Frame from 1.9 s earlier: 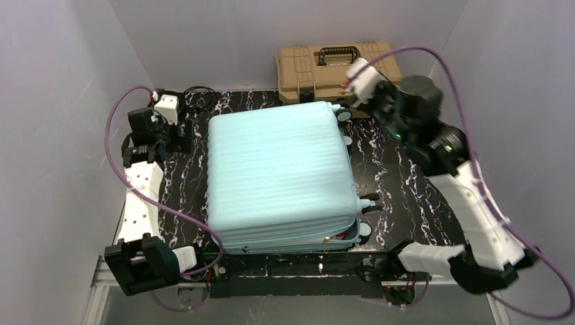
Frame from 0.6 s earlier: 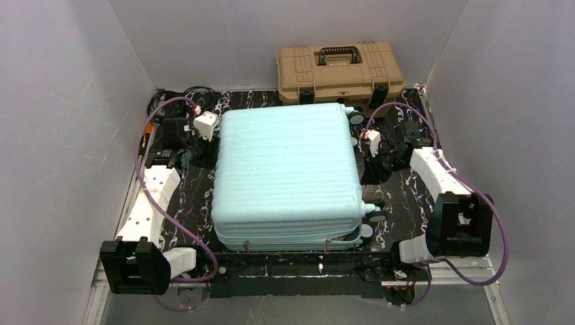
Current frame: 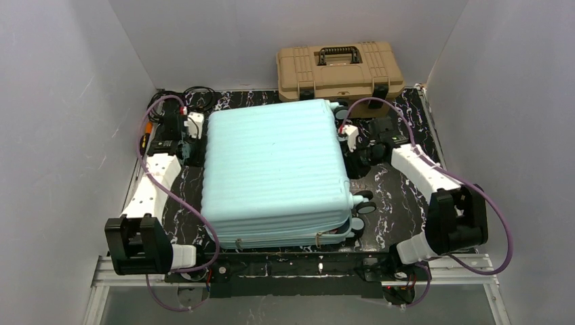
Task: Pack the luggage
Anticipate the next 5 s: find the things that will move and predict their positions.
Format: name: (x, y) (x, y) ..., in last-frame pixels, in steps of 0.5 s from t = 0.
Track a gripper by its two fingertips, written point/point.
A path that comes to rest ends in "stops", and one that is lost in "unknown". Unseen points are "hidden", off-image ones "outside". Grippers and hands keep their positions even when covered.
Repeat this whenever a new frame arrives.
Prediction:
light blue hard-shell suitcase: (278, 175) (255, 167) (240, 163) (221, 158) (213, 157) (220, 158) (230, 155) (237, 154) stops
left gripper: (199, 163)/(204, 140) (179, 148)/(182, 129) (165, 137)/(166, 120) (147, 133)/(148, 115) (140, 135)/(141, 118) (143, 144)/(143, 126) (153, 151)/(151, 124) (160, 151)/(157, 123) (164, 155)/(160, 125) (168, 159)/(164, 128) (171, 164)/(165, 132)
right gripper: (350, 177)/(347, 155) (326, 164)/(321, 143) (306, 149)/(299, 128) (284, 142)/(277, 122) (274, 131)/(269, 114) (278, 129)/(272, 113) (292, 131)/(284, 115) (304, 111)/(301, 93) (305, 98)/(299, 79) (305, 86)/(297, 66) (307, 76)/(298, 56)

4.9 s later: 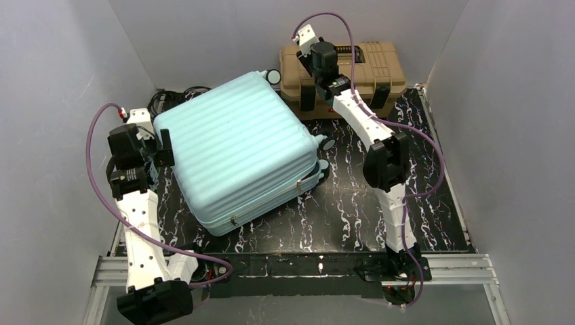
left gripper: (171, 163)/(165, 131) (171, 166)/(166, 134) (172, 167)/(166, 135) (173, 168)/(167, 135) (174, 169)/(169, 135) (176, 169)/(171, 135) (173, 172)/(168, 138) (170, 174)/(166, 143) (169, 171)/(165, 140) (170, 157)/(168, 124) (186, 130)/(190, 96)
right gripper: (306, 76)/(297, 56) (309, 73)/(301, 58) (323, 64)/(325, 51) (355, 71)/(351, 54) (363, 74)/(358, 54) (352, 73)/(350, 51) (347, 70)/(345, 49) (364, 67)/(362, 45) (379, 69)/(380, 46) (380, 82)/(385, 57) (380, 111)/(381, 84)

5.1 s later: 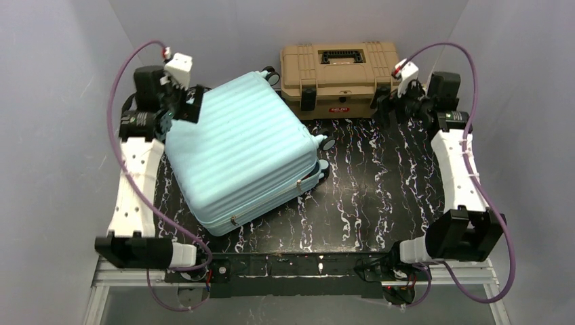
light blue hard-shell suitcase: (239, 153) (239, 153) (239, 153) (239, 152) (239, 151) (239, 150) (240, 149) (241, 148) (246, 146) stops
left gripper: (194, 121)/(200, 88) (246, 87)/(251, 55) (279, 83)/(279, 52) (217, 121)/(211, 89) (155, 159)/(141, 127) (159, 159)/(148, 129) (166, 158)/(158, 129) (167, 151)/(160, 122) (171, 142)/(163, 112) (203, 129)/(204, 107) (244, 148)/(240, 117)
right gripper: (380, 122)/(377, 95) (372, 146)/(367, 122) (351, 161)/(345, 139) (337, 180)/(330, 160) (324, 200)/(316, 182) (317, 200)/(309, 182) (310, 199)/(303, 182) (311, 191)/(302, 180) (318, 187)/(309, 173) (327, 183)/(317, 170) (337, 176)/(328, 163)

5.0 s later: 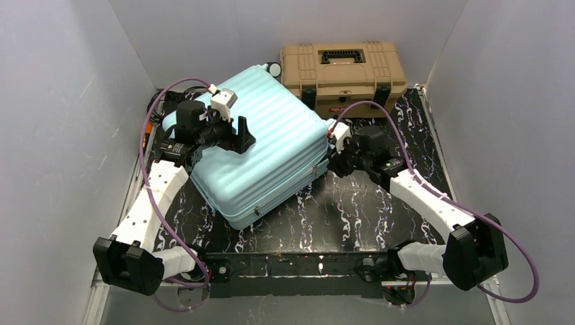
light blue hard-shell suitcase: (250, 145) (250, 145) (250, 145) (250, 145) (250, 146) (253, 148) (255, 149) (260, 152) (265, 155) stops
left gripper: (247, 149)/(243, 118) (246, 149)/(243, 118) (244, 149)/(242, 118) (245, 149)/(243, 118) (256, 156)/(254, 125) (262, 159)/(262, 130) (263, 160)/(264, 132) (243, 149)/(246, 120) (217, 136)/(221, 104) (190, 140)/(191, 107) (182, 167)/(182, 135)
right gripper: (338, 176)/(329, 162) (311, 193)/(300, 181) (310, 190)/(301, 180) (319, 185)/(309, 173) (331, 179)/(321, 165) (340, 171)/(331, 157) (345, 164)/(337, 151) (355, 163)/(347, 148) (367, 163)/(360, 146) (367, 151)/(364, 135) (364, 130)/(362, 114)

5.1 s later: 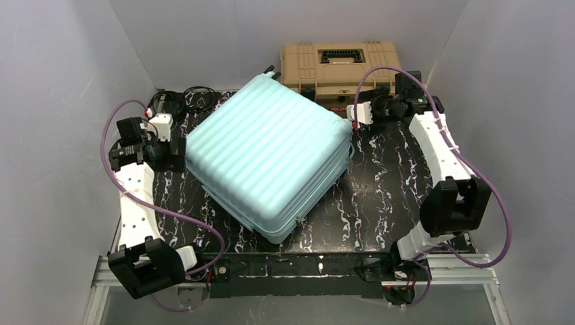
light blue hard-shell suitcase: (269, 157) (269, 157) (268, 157) (264, 155) (264, 158) (264, 160) (262, 167) (256, 169) (249, 167) (243, 160) (249, 151)
tan hard case with black handle: (342, 79) (342, 79) (342, 79) (344, 79) (347, 80) (348, 80) (353, 82) (354, 83) (354, 83) (354, 83) (362, 82)
left gripper: (181, 171)/(182, 139) (183, 175)/(185, 144) (181, 170)/(180, 140) (179, 162)/(176, 134) (179, 161)/(175, 131) (178, 159)/(174, 129) (174, 150)/(169, 117) (181, 148)/(175, 115) (169, 162)/(163, 131) (166, 163)/(158, 134) (175, 152)/(168, 124)
right gripper: (364, 127)/(362, 110) (361, 129)/(357, 114) (355, 130)/(350, 115) (351, 141)/(348, 123) (353, 149)/(350, 131) (354, 156)/(351, 137) (355, 171)/(353, 151) (341, 178)/(339, 158) (334, 174)/(332, 154) (325, 162)/(324, 142) (328, 157)/(327, 137)

